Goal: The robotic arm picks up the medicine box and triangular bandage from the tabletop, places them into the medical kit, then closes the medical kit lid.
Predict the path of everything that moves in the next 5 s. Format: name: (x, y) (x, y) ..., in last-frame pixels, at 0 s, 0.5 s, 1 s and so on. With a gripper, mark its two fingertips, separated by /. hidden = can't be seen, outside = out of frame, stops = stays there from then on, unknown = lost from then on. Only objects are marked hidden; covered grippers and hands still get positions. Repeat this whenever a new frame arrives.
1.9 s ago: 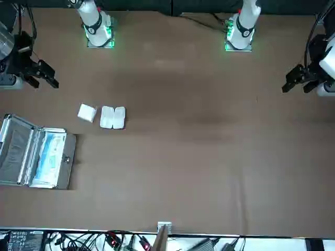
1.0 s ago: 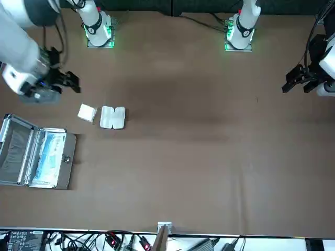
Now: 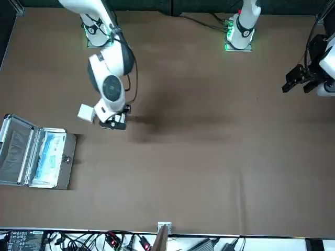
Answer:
white plastic medicine box: (113, 118) (113, 118) (112, 118) (112, 118) (110, 120) (93, 126) hidden hidden (46, 140) (48, 140) (49, 140)
left gripper: (127, 112)/(112, 113) (125, 117)/(115, 115) (122, 117)/(116, 115) (120, 117)/(117, 116) (118, 120)/(115, 119) (102, 126)/(99, 125) (76, 131)/(73, 130) (54, 135)/(51, 134) (49, 139)/(47, 138) stops

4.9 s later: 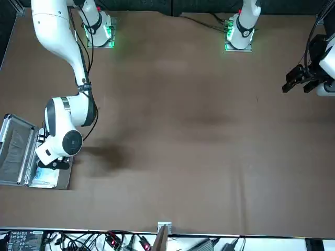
white plastic medicine box: (49, 140) (49, 142) (39, 145) (39, 144) (42, 143) (46, 143) stops
left gripper: (50, 140)/(47, 139) (46, 142)/(44, 139) (36, 140)/(37, 136) (35, 139)/(36, 136) (34, 141)/(35, 136) (33, 144)/(35, 136) (43, 141)/(43, 133) (65, 134)/(62, 126) (85, 123)/(78, 118) (95, 118)/(86, 113) (92, 116)/(87, 114)

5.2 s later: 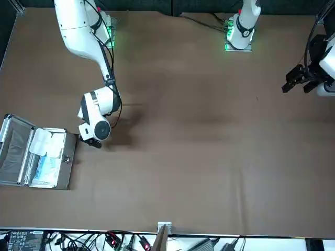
white triangular bandage packet: (87, 113) (87, 113) (89, 121) (79, 133) (54, 141) (45, 161) (37, 168) (30, 168) (28, 167) (30, 166) (36, 167)
left gripper: (91, 116)/(88, 114) (91, 116)/(88, 114) (91, 121)/(88, 120) (79, 130)/(77, 129) (54, 137)/(52, 138) (42, 154)/(40, 156) (34, 162)/(32, 164) (29, 162)/(27, 164) (29, 161)/(27, 164) (32, 162)/(30, 164) (41, 166)/(38, 169)

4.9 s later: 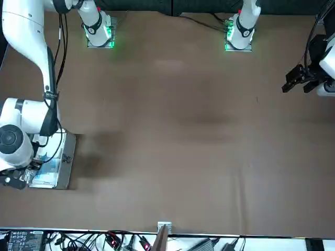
white triangular bandage packet: (35, 167) (40, 168) (43, 167) (43, 167) (43, 167) (43, 167) (43, 167) (43, 167) (43, 167) (43, 167) hidden
silver medical kit with hinged lid: (36, 154) (36, 154) (36, 154) (36, 154) (36, 154) (36, 154) (36, 154) (36, 154) (37, 154) (48, 157) (49, 157)
left gripper: (39, 166)/(37, 168) (47, 168)/(44, 171) (48, 169)/(42, 172) (49, 165)/(41, 166) (40, 157)/(32, 158) outside outside outside (4, 141)/(2, 143) (25, 148)/(23, 151) (35, 146)/(33, 149)

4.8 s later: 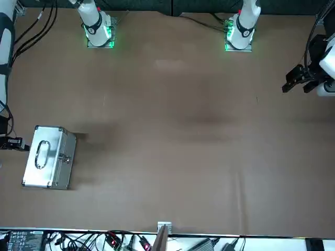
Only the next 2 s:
left gripper: (30, 147)/(28, 150) (45, 143)/(42, 146) (54, 136)/(46, 138) (51, 121)/(30, 121) (46, 103)/(25, 103)

